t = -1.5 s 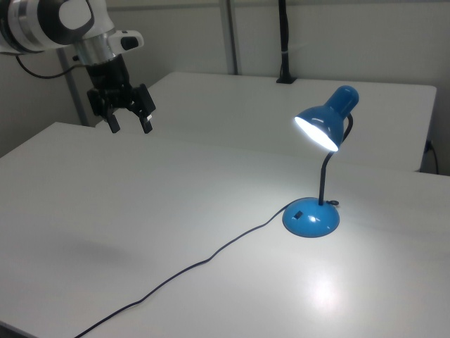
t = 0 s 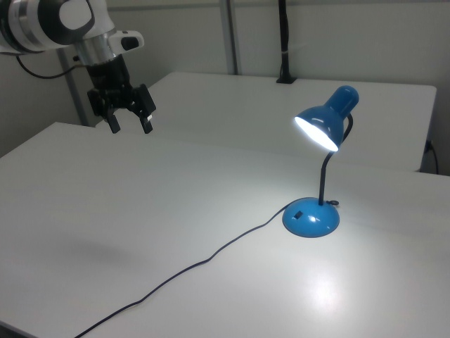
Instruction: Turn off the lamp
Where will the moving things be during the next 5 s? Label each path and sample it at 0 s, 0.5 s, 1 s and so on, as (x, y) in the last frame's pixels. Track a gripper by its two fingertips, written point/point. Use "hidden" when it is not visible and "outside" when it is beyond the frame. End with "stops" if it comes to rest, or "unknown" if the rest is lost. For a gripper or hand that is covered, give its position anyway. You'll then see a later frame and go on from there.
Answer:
gripper: (149, 132)/(119, 132) (148, 133)/(119, 133) (142, 138)/(129, 138) (141, 141)/(141, 141) (195, 169)/(195, 169) (252, 205)/(252, 205) (280, 219)/(279, 219) (292, 219)/(292, 219) (298, 218)/(298, 218) stops

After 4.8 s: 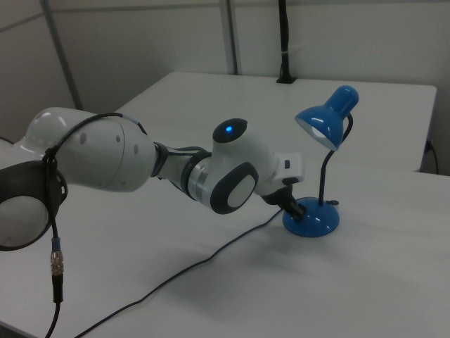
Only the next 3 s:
gripper: (299, 219)/(299, 219) (291, 223)/(291, 223) (222, 189)/(221, 189) (160, 168)/(159, 168) (142, 149)/(127, 147) (143, 139)/(115, 137) (151, 137)/(122, 135)

